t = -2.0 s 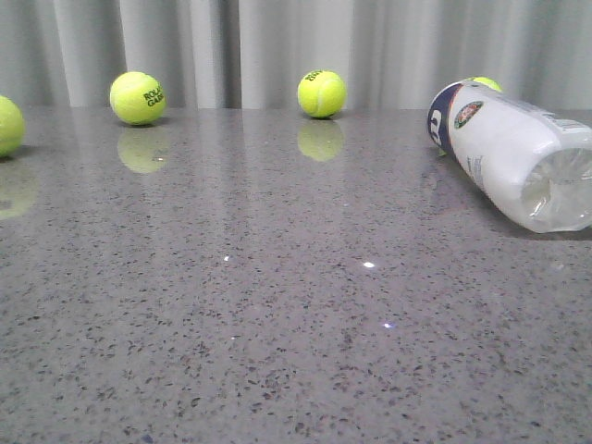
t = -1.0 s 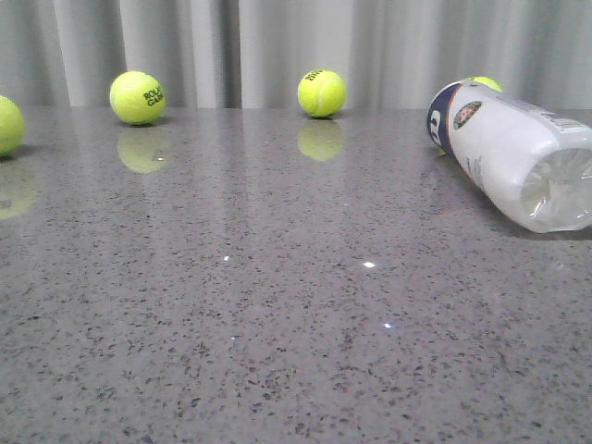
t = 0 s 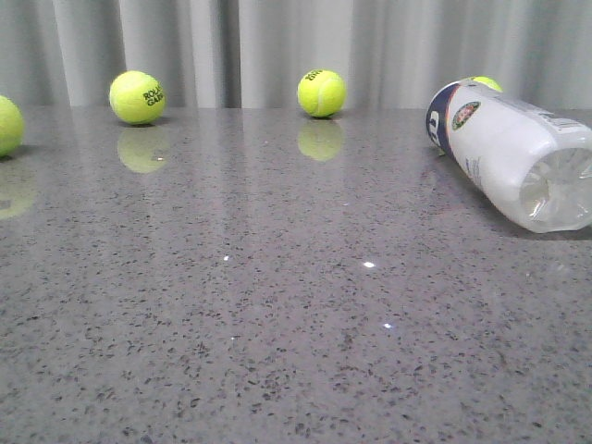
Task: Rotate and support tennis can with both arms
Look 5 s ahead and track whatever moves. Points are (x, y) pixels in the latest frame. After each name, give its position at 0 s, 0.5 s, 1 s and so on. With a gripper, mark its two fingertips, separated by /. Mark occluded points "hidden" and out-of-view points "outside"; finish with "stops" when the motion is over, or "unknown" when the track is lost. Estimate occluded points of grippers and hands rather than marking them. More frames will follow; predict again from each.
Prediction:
white and blue tennis can: (514, 153) (514, 153) (514, 153) (500, 68) (373, 82) (360, 128) (359, 146) stops
robot's right gripper: outside (519, 33)/outside (461, 120)/(519, 126) (445, 45)/(495, 43) (336, 86)/(335, 54) (320, 150)/(316, 119) (324, 161)/(318, 124) (327, 147)/(321, 110) (329, 133)/(322, 97) (331, 93)/(328, 57) outside

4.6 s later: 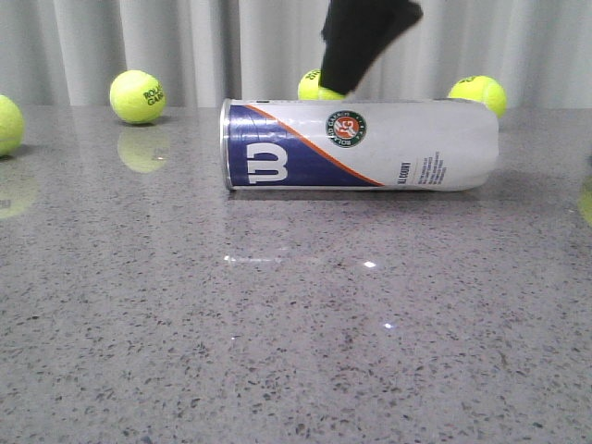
robot's left gripper: outside outside outside outside outside outside outside outside outside outside (132, 117)/(165, 57)
robot's right gripper: (330, 67)/(336, 35) outside outside outside outside outside stops

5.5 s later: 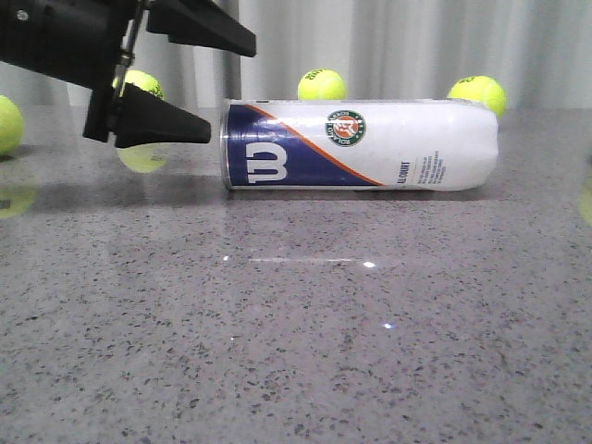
white and blue tennis can: (359, 145) (333, 99) (308, 53) (196, 38) (38, 78) (16, 122) (13, 141) hidden hidden hidden hidden
robot's left gripper: (202, 128)/(233, 69) (264, 122)/(279, 93) (269, 48)/(270, 45) outside outside outside outside outside outside outside outside

